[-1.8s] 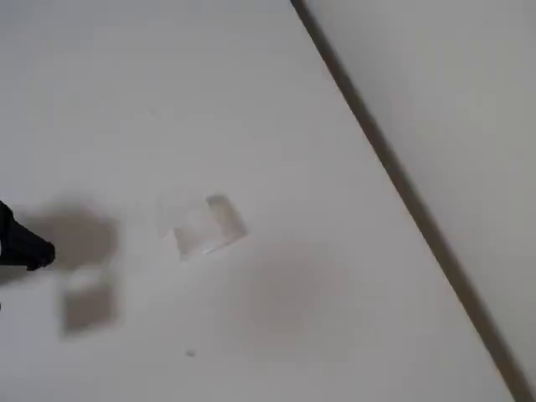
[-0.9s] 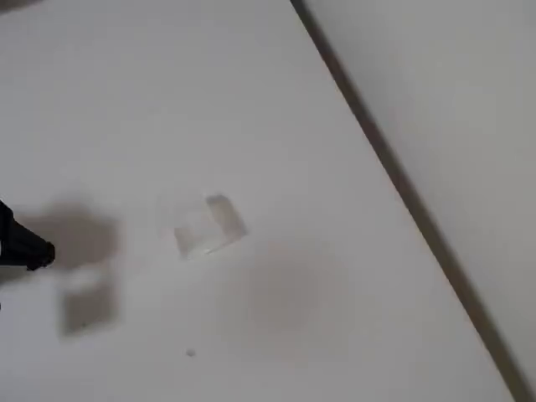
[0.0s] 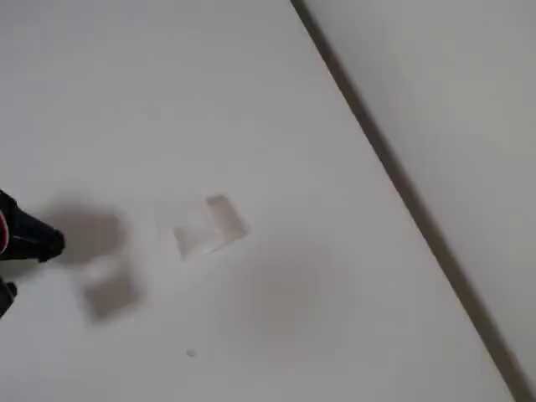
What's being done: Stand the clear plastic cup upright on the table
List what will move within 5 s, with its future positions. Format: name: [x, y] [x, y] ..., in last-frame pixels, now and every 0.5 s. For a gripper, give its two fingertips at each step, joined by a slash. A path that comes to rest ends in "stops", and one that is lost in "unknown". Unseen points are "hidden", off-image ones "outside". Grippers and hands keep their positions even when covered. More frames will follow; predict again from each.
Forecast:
clear plastic cup: [189, 223] [189, 223] [191, 216] [194, 206] [192, 204] [182, 216] [171, 229] stops
black robot gripper: [63, 237]/[62, 247] [155, 187]/[139, 198] [197, 163]/[176, 187] [205, 156]/[187, 201] [204, 159]/[195, 218] [190, 178]/[197, 239] [175, 197]/[198, 260] [142, 210]/[157, 262] [105, 221]/[106, 259] [67, 232]/[54, 255] [55, 235]/[44, 252]

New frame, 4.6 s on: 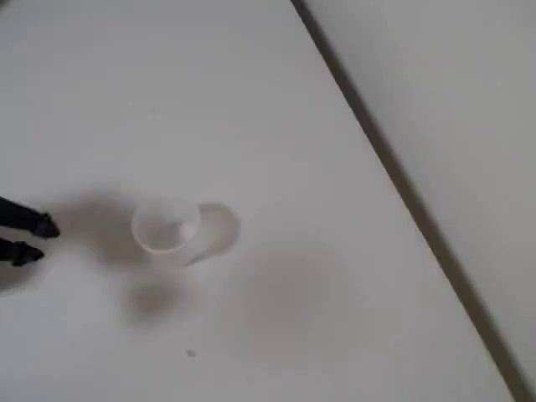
black robot gripper: [59, 234]/[44, 255] [54, 236]/[44, 252] [48, 238]/[44, 249] stops

